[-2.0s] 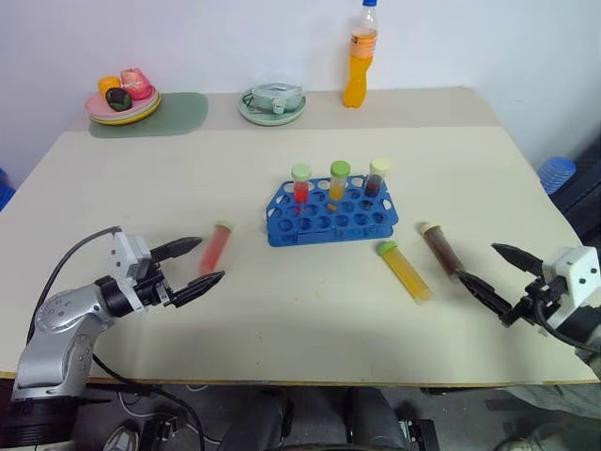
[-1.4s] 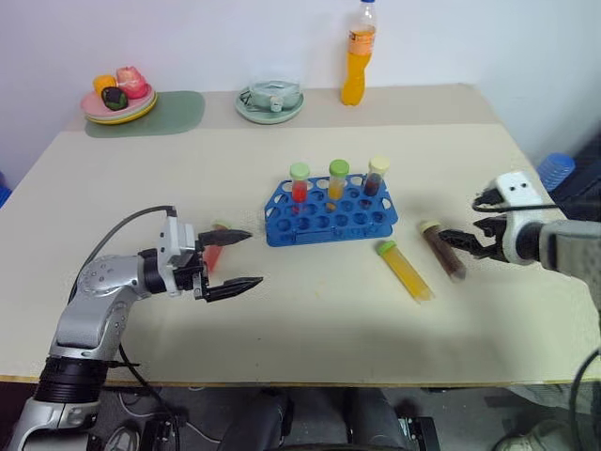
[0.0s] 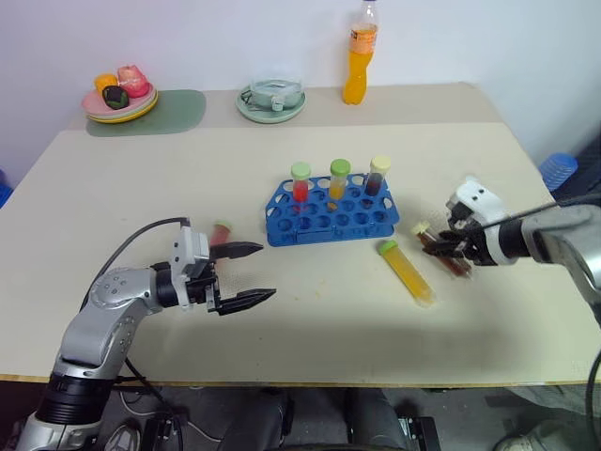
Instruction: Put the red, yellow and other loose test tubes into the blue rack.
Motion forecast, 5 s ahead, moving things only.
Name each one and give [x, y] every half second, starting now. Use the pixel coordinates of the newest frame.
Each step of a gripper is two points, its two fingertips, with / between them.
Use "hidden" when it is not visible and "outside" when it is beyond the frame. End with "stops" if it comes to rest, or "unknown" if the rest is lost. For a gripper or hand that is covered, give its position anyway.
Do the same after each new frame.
dark brown test tube with cream cap: [442, 251] [376, 204] [374, 187] [375, 193] [373, 199] [375, 206] [379, 207] stops
yellow test tube with green cap: [405, 272] [401, 270] [398, 269] [395, 269] [395, 269] [399, 269] [403, 270] [405, 271] [406, 271] [403, 273] [390, 264]
left gripper: [264, 247]/[276, 290] [263, 247]/[276, 290] [261, 248]/[275, 290] [260, 247]/[276, 288] [261, 247]/[277, 286] [264, 246]/[281, 286] [270, 247]/[286, 286] [277, 250]/[290, 289] [275, 255]/[289, 295] stops
right gripper: [423, 249]/[439, 236] [363, 200]/[382, 189] [363, 177]/[385, 172] [364, 184]/[387, 178] [356, 189]/[383, 180] [364, 202]/[398, 184] [381, 225]/[406, 211] [397, 253]/[406, 248] [385, 263]/[400, 256] [381, 268]/[399, 258] [371, 259]/[388, 246]

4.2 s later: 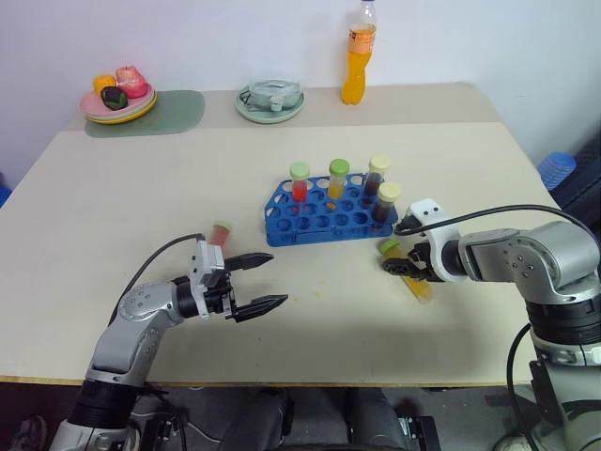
yellow test tube with green cap: [406, 271] [402, 274] [371, 240] [338, 191] [336, 191] [333, 193] [330, 197] [333, 205] [336, 210] [340, 210] [342, 210]
left gripper: [274, 256]/[288, 297] [274, 256]/[289, 297] [273, 256]/[288, 297] [269, 251]/[284, 291] [253, 234]/[273, 268] [247, 230]/[269, 261] [247, 231]/[269, 262] [246, 228]/[269, 257] [228, 210]/[257, 231] [223, 197]/[239, 206] [224, 203]/[236, 213]
right gripper: [382, 266]/[402, 257] [381, 270]/[398, 258] [353, 235]/[371, 222] [323, 180]/[344, 171] [320, 180]/[342, 173] [318, 180]/[339, 175] [315, 184]/[337, 179] [310, 203]/[342, 188] [333, 235]/[368, 208] [353, 254]/[377, 211] [356, 263]/[373, 213]

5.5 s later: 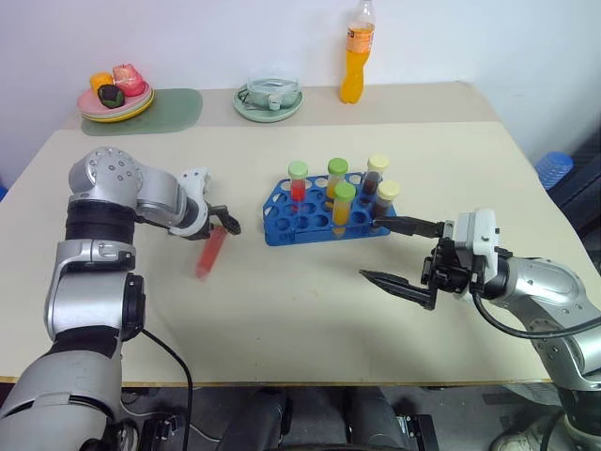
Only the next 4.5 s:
red test tube with light green cap: [212, 250] [212, 250] [219, 222] [254, 196] [298, 194] [316, 199] [315, 202] [314, 200] [312, 203] [310, 207]
left gripper: [218, 215]/[239, 233] [214, 226]/[229, 237] [217, 206]/[233, 211] [250, 181]/[268, 188] [293, 179]/[311, 189] [311, 184]/[329, 194] [312, 189]/[329, 199] [310, 186]/[327, 195] [308, 189]/[326, 200] [304, 192]/[330, 214]
right gripper: [359, 272]/[373, 222] [361, 270]/[376, 220] [357, 270]/[372, 221] [362, 273]/[379, 226] [378, 277]/[399, 234] [387, 281]/[412, 241] [387, 281]/[413, 241] [388, 285]/[414, 245] stops

